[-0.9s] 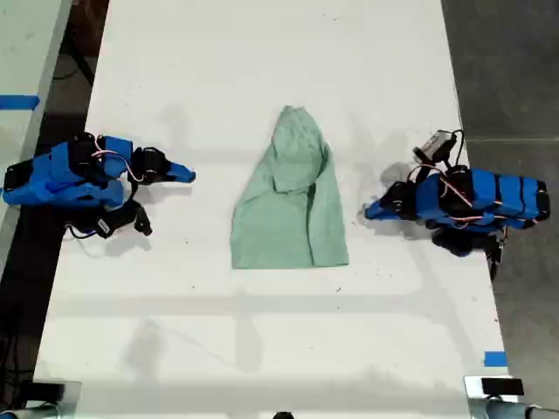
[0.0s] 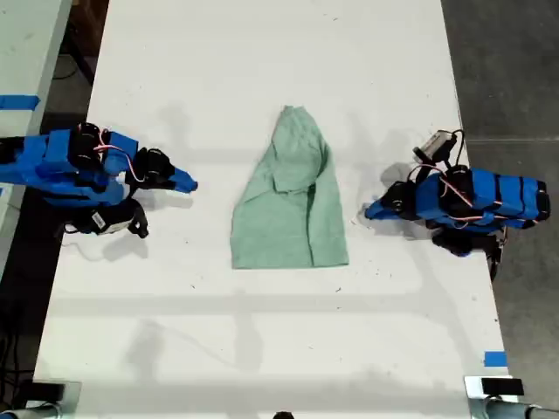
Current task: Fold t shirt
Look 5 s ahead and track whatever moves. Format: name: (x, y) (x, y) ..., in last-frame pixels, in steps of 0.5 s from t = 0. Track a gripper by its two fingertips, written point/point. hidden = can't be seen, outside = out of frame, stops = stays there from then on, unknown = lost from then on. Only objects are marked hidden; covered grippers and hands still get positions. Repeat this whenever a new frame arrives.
robot's left gripper: (195, 189)/(196, 188) (239, 222)/(250, 222) (234, 224)/(235, 224) (277, 219)/(277, 219) (305, 227)/(313, 229) (273, 188)/(273, 188) (207, 198)/(207, 198) (198, 189)/(198, 189) stops

